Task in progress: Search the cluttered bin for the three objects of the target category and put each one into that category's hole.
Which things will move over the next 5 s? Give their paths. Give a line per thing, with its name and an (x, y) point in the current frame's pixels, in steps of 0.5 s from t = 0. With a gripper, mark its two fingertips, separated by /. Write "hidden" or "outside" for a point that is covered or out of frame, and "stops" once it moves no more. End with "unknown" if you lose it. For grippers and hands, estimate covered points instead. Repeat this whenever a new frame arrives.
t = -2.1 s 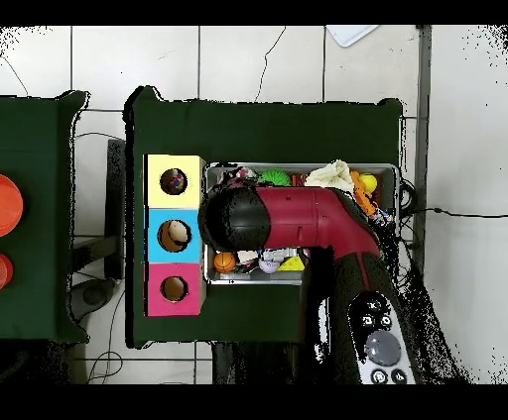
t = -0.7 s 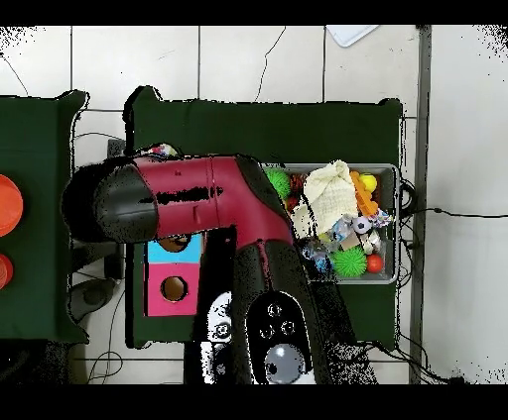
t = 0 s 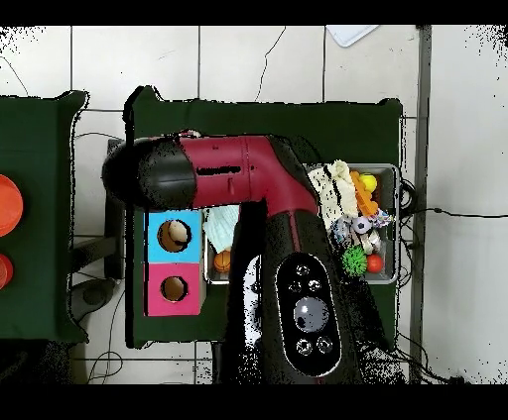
multicolored rope toy: (185, 147) hidden hidden hidden hidden hidden hidden hidden hidden (179, 174) (174, 173)
gripper: (187, 149)/(187, 149) (204, 153)/(204, 153) (202, 167)/(202, 167) (191, 181)/(191, 181) (176, 187)/(176, 187) (164, 189)/(164, 189) (160, 185)/(160, 185) (157, 180)/(157, 180) (167, 179)/(167, 179) (183, 175)/(183, 175) (184, 174)/(184, 174)

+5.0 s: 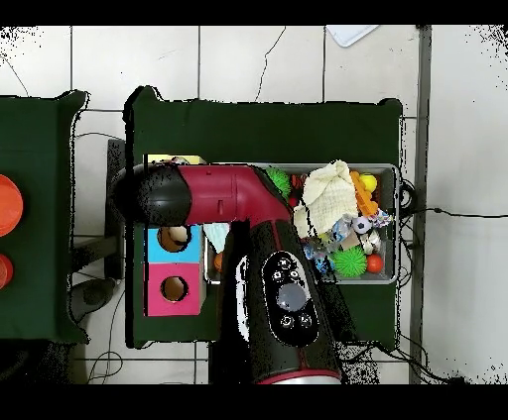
multicolored rope toy: (174, 173) (163, 176) (156, 175) (164, 172) (174, 169) (170, 172) (163, 178) (178, 178) (175, 181) stops
gripper: (179, 175)/(179, 175) (162, 178)/(162, 178) (157, 178)/(157, 178) (179, 172)/(179, 172) (198, 168)/(198, 168) (169, 175)/(169, 175) (155, 185)/(155, 185) (191, 181)/(191, 181) (196, 185)/(196, 185) (163, 190)/(163, 190) (173, 186)/(173, 186)

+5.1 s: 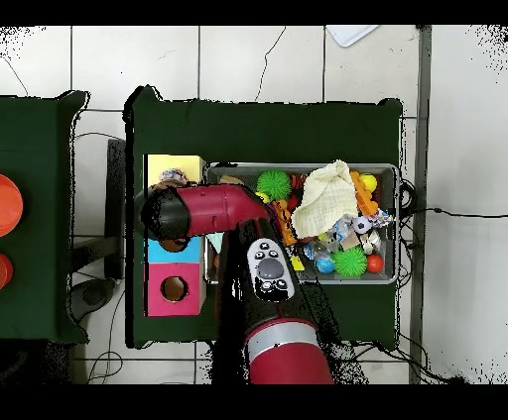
gripper: (180, 185)/(180, 185) (172, 182)/(186, 180) (172, 181)/(186, 179) (169, 186)/(184, 184) (162, 194)/(181, 192) (168, 187)/(187, 185) (180, 171)/(199, 170) (189, 157)/(191, 157) (185, 142)/(185, 142) (195, 135)/(195, 135) (200, 139)/(200, 139)

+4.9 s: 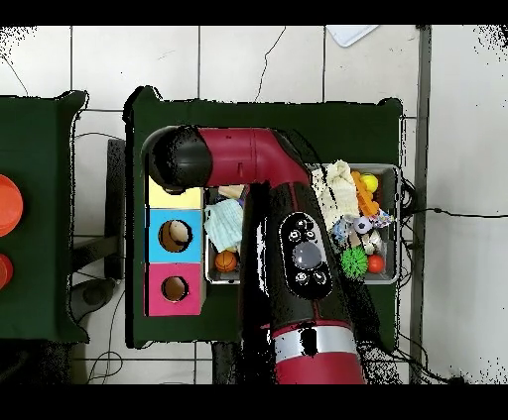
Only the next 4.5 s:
gripper: (200, 138)/(200, 138) (200, 138)/(200, 138) (200, 139)/(200, 139) (197, 149)/(197, 149) (188, 155)/(188, 155) (178, 158)/(178, 158) (177, 163)/(177, 163) stops

